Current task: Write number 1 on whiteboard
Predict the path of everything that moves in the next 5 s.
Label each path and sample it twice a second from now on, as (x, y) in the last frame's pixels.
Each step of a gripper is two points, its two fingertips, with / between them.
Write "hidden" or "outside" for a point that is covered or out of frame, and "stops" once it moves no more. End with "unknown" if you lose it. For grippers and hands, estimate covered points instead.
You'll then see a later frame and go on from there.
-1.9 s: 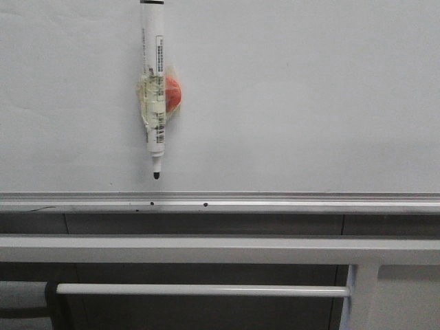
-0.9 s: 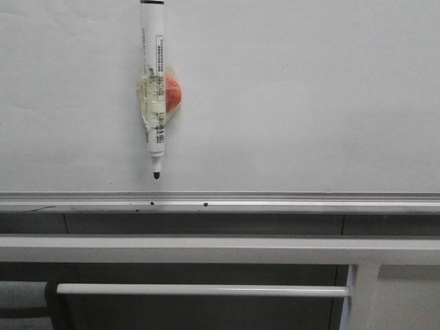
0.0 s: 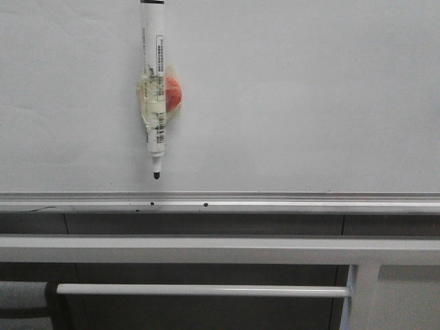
white marker with taped red magnet: (156, 87) (156, 87) (156, 87) (156, 87) (156, 87) (156, 87) (156, 87) (156, 87) (156, 87) (150, 85) (152, 108)
robot's left gripper: outside outside outside outside outside outside outside/(6, 114) (72, 205)/(105, 212) (133, 163)/(172, 162) (155, 148)/(185, 146) (161, 179)/(170, 181)

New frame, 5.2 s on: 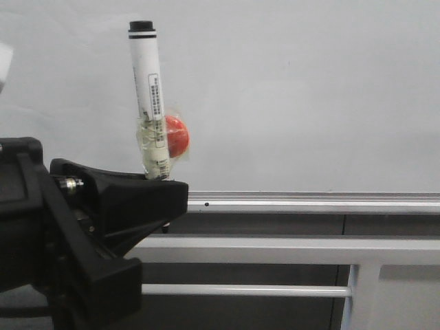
white marker with taped red magnet: (155, 124) (224, 112) (262, 132) (262, 140) (270, 122) (283, 90) (297, 59) (311, 28) (340, 18) (406, 71) (405, 47)
robot's left gripper: (171, 193)/(180, 196) (198, 171)/(206, 176) (223, 200)/(228, 211) (204, 181)/(206, 195) (213, 144)/(215, 157) (225, 127)/(228, 140) (226, 127)/(228, 140) (193, 83)/(211, 135) outside outside outside
robot's right gripper: outside outside outside outside (435, 6)/outside (355, 21)/(382, 25) (366, 16)/(373, 17) (365, 3)/(372, 5) outside stops

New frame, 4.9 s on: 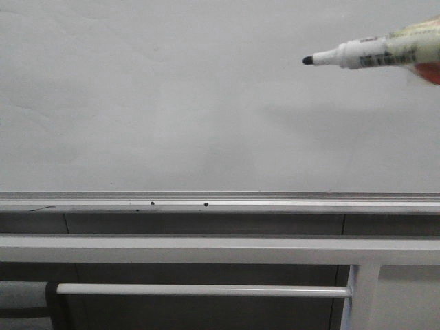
white marker with taped red magnet: (406, 50) (402, 36) (399, 21) (398, 21) (379, 94) (337, 92) (291, 73) (244, 53) (214, 53) (188, 41) (181, 34)
robot's left gripper: outside outside outside outside outside outside (85, 68)/(104, 130) (118, 77)/(137, 149) (123, 73)/(140, 137) (124, 78)/(139, 132) (124, 78)/(139, 132)
robot's right gripper: outside outside outside outside outside (430, 47)/(434, 48) outside/(377, 2) outside outside outside outside

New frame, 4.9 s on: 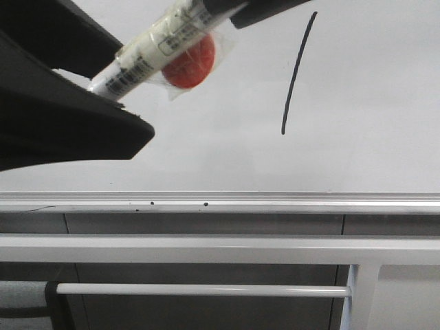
white marker with taped red magnet: (181, 33) (181, 36) (152, 42) (117, 72) (112, 98) (101, 86) (123, 98) (123, 97) (115, 98) (113, 98) (107, 102)
robot's left gripper: (124, 78)/(139, 132) (127, 95)/(131, 110) (110, 99)/(118, 105) (91, 160)/(100, 162) (101, 180)/(112, 182) (88, 154)/(100, 153) (123, 172)/(135, 171) (133, 158)/(144, 155) (123, 159)/(134, 157) (123, 158)/(134, 156) (111, 155)/(136, 150)

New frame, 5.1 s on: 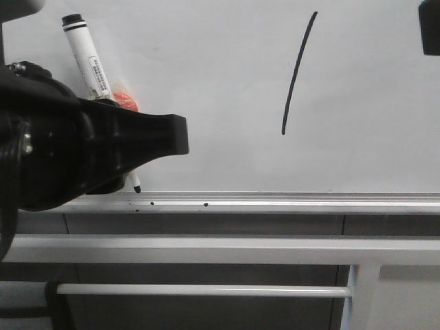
robot's left gripper: (109, 154)/(137, 149) (109, 154)/(138, 150) (111, 150)/(150, 149) (43, 145)/(87, 142) outside outside stops

